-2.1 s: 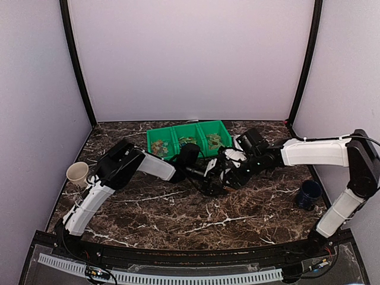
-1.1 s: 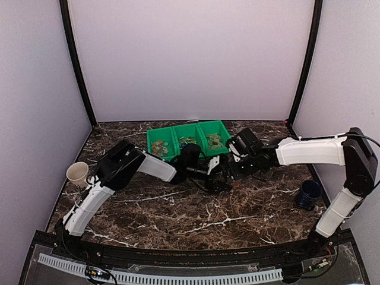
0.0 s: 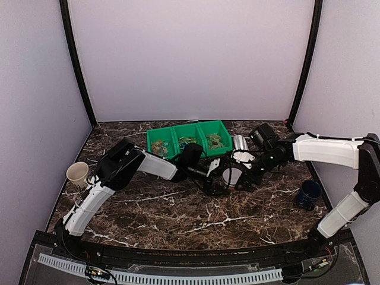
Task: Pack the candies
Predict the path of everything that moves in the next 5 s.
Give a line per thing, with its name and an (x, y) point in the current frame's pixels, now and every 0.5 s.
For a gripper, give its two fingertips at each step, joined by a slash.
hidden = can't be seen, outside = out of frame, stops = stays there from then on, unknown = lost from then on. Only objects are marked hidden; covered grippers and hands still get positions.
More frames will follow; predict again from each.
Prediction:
robot's right gripper: (236, 188)/(244, 170) (234, 188)/(238, 168) (230, 188)/(233, 169) (228, 187)/(231, 169) (228, 186)/(230, 172) (228, 186)/(232, 171) (228, 188)/(232, 171) (228, 188)/(232, 171) (228, 188)/(232, 173) (226, 188)/(232, 172) (224, 185)/(234, 172)

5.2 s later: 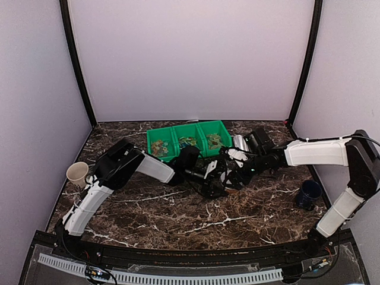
robot's left gripper: (229, 182)/(226, 197) (228, 178)/(228, 193) (228, 175)/(230, 190) (228, 175)/(230, 190) (230, 179)/(229, 195) (229, 187)/(223, 202) stops
robot's right gripper: (224, 184)/(234, 171) (222, 178)/(238, 169) (224, 176)/(245, 169) (226, 178)/(245, 168) (240, 183)/(252, 167) (237, 192)/(241, 172) (232, 195)/(233, 174) (228, 195)/(228, 175) stops

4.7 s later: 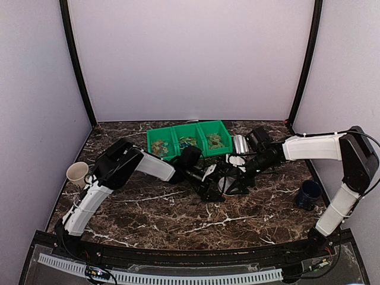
candy jar with metal lid: (228, 189) (228, 188) (228, 186) (228, 181) (228, 178) (228, 182) (227, 189) stops
robot's left gripper: (229, 188)/(222, 203) (229, 187)/(223, 202) (229, 183)/(225, 199) (226, 177)/(228, 193) (224, 173)/(229, 188) (226, 178)/(226, 194) (227, 190)/(219, 205) (226, 192)/(217, 207) (226, 192)/(217, 207) (226, 192)/(218, 207) (226, 188)/(220, 204)
robot's right gripper: (227, 193)/(227, 176) (226, 193)/(228, 176) (225, 189)/(232, 174) (221, 180)/(236, 170) (225, 178)/(244, 169) (232, 184)/(245, 167) (233, 198)/(233, 176) (229, 200)/(227, 179) (225, 201)/(223, 181) (224, 200)/(223, 182) (224, 197)/(228, 180)

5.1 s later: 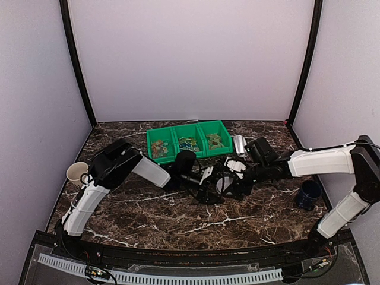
candy jar with metal lid: (226, 189) (227, 184) (228, 178) (228, 179) (226, 188) (224, 194) stops
robot's left gripper: (226, 186)/(222, 202) (225, 180)/(225, 196) (224, 174)/(228, 189) (224, 174)/(227, 189) (226, 186)/(220, 202) (225, 192)/(215, 207) stops
robot's right gripper: (223, 194)/(230, 179) (220, 186)/(233, 173) (221, 180)/(239, 169) (231, 187)/(247, 172) (235, 194)/(243, 171) (226, 197)/(228, 174) (223, 200)/(222, 178) (221, 202)/(220, 181) (220, 203)/(220, 182) (220, 201)/(220, 183) (218, 199)/(222, 182)

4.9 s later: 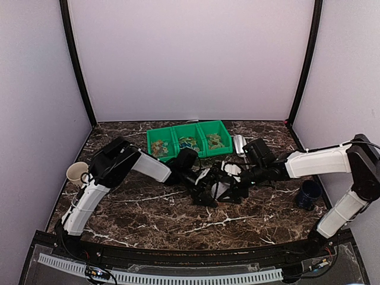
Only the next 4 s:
candy jar with metal lid: (222, 195) (224, 191) (224, 185) (215, 179) (211, 177) stops
robot's left gripper: (225, 192)/(216, 207) (227, 188)/(221, 203) (223, 182)/(222, 198) (208, 175)/(214, 189) (199, 176)/(207, 192) (173, 181)/(187, 194) (147, 132)/(169, 142) (101, 119)/(126, 122) (99, 125)/(124, 128)
robot's right gripper: (218, 200)/(221, 182) (217, 193)/(226, 178) (226, 178)/(242, 163) (241, 158)/(261, 147) (243, 157)/(263, 146) (251, 138)/(274, 131) (265, 121)/(290, 119) (283, 111)/(310, 113) (287, 117)/(313, 118)

